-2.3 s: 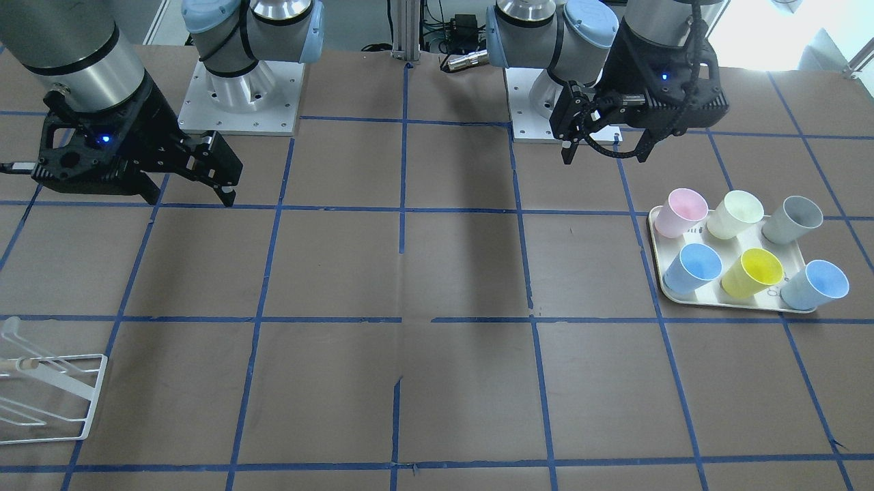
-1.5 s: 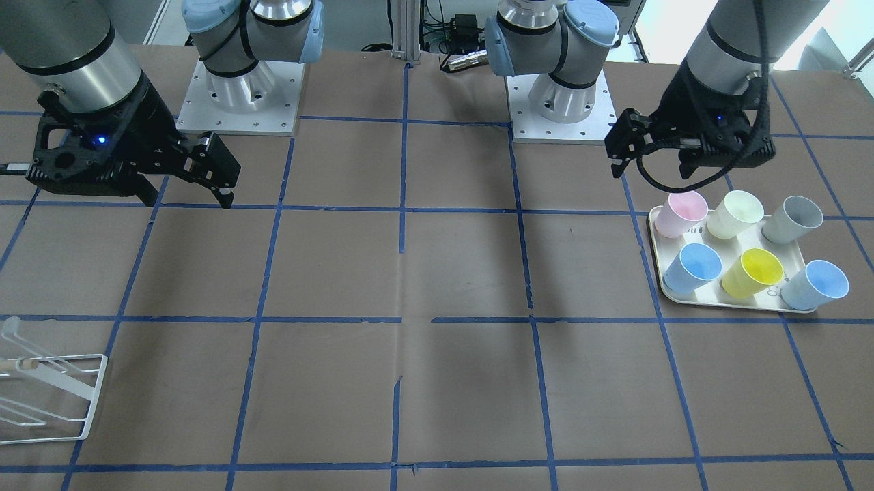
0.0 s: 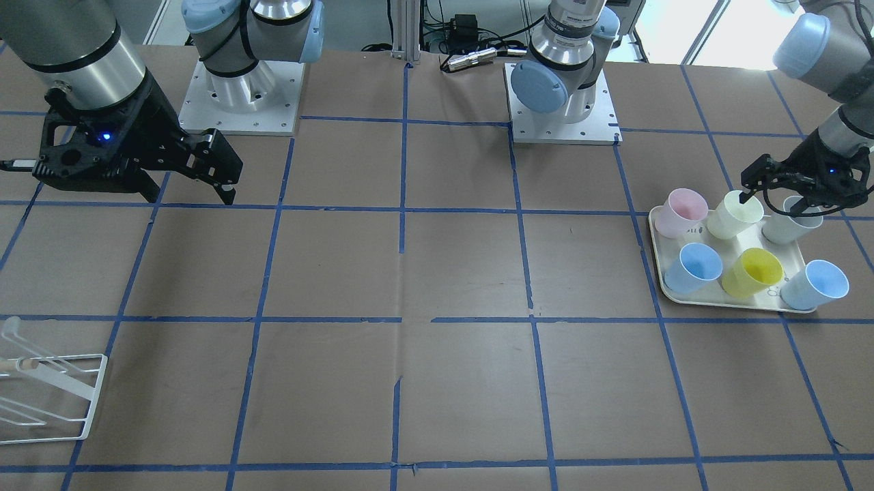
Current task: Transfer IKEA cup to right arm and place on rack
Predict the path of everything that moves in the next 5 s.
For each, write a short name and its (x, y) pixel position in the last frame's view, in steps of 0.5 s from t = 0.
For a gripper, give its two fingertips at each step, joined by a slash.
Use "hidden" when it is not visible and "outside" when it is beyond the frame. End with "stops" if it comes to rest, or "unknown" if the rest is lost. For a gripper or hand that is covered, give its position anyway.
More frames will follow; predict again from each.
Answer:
white plastic cup: (735, 214) (735, 214) (735, 214) (735, 214) (735, 212) (745, 199) (749, 170) (674, 166) (590, 171) (505, 184) (447, 182)
robot's left gripper: (789, 214)/(742, 202) (787, 223)/(742, 209) (782, 225)/(739, 211) (763, 226)/(737, 217) (750, 222)/(748, 221) (766, 209)/(765, 209) (786, 173)/(784, 173) (709, 173)/(708, 172) (600, 190)/(600, 189) (499, 202)/(499, 201) (438, 198)/(438, 197)

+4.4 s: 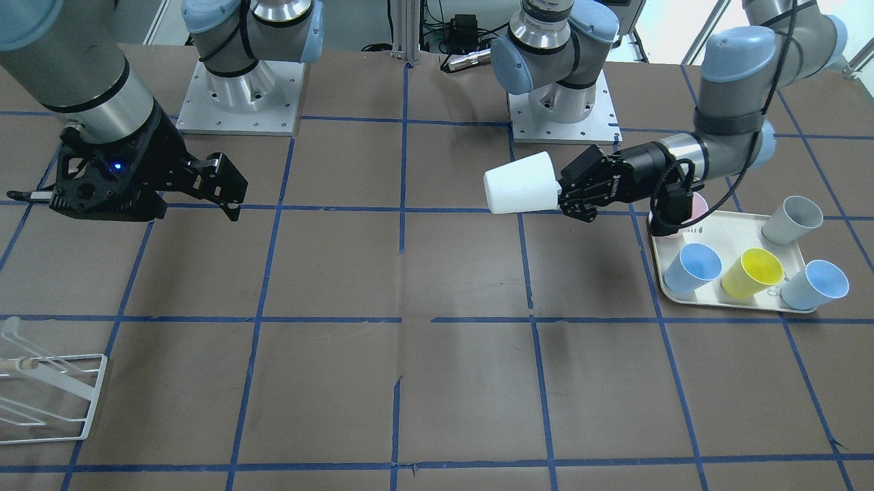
white plastic cup: (522, 184) (464, 183) (417, 179) (401, 170) (381, 155) (362, 140) stops
robot's left gripper: (527, 202)/(527, 201) (449, 198)/(449, 197) (425, 199)/(425, 198) (409, 189)/(409, 188) (383, 166)/(383, 165) (370, 160)/(370, 159) stops
robot's right gripper: (233, 214)/(167, 212) (233, 212)/(167, 209) (237, 209)/(173, 209) (234, 188)/(200, 192) (264, 187)/(260, 190) (284, 176)/(280, 168) (295, 144)/(290, 128) (315, 146)/(311, 129) (330, 149)/(322, 131) (340, 153)/(332, 136) (344, 151)/(335, 136)

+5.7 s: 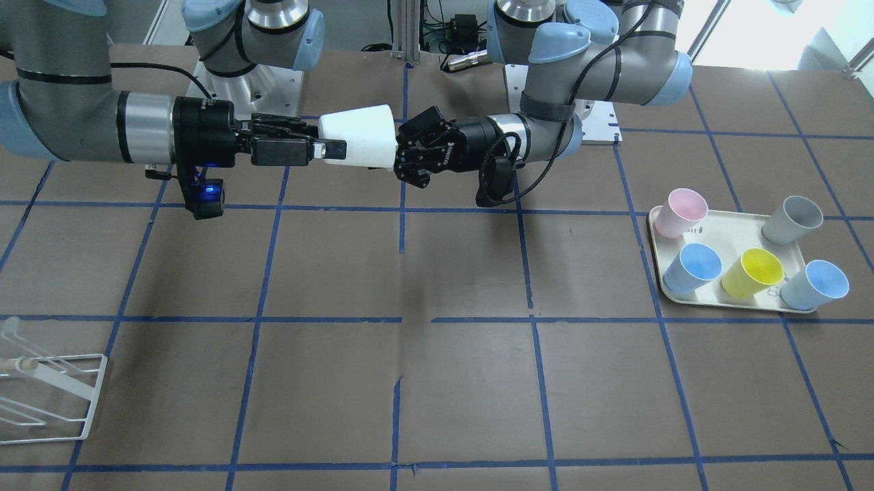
white plastic cup: (358, 138) (341, 140) (304, 156) (204, 209) (104, 262) (54, 298) (16, 325) (20, 324) (32, 332) stops
robot's left gripper: (364, 160)/(365, 153) (370, 176)/(379, 133) (379, 173)/(394, 133) (409, 172)/(418, 152) (428, 198)/(419, 192) (469, 227)/(442, 226) (546, 229)/(501, 230) (622, 186)/(564, 187) (651, 148)/(585, 145) (655, 159)/(586, 153) (657, 164)/(588, 159)
robot's right gripper: (345, 148)/(338, 135) (341, 149)/(334, 136) (292, 155)/(284, 145) (208, 197)/(186, 190) (107, 256)/(66, 249) (33, 314)/outside (9, 315)/outside (11, 311)/outside (16, 310)/outside (31, 289)/outside (112, 216)/(44, 210)

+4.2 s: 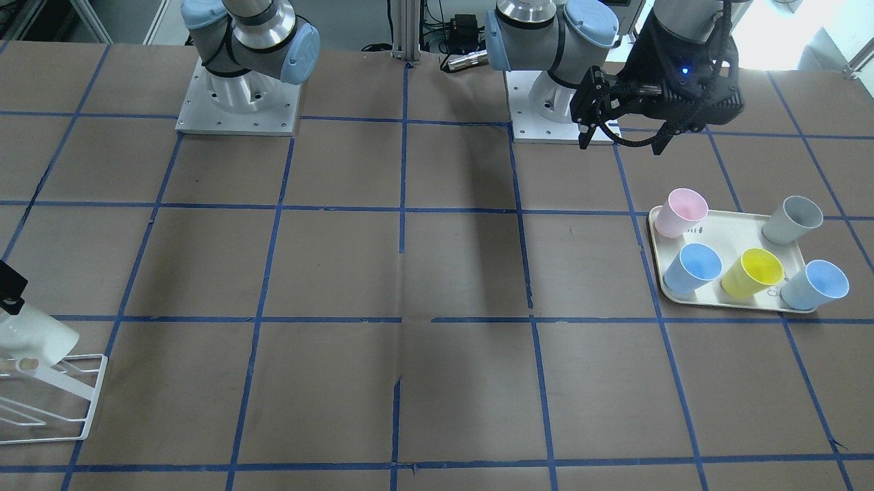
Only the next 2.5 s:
robot's right gripper: (18, 307)/outside (57, 258)/outside (158, 189)/(91, 184) (244, 164)/(176, 158) (254, 173)/(185, 170) (255, 178)/(187, 174)

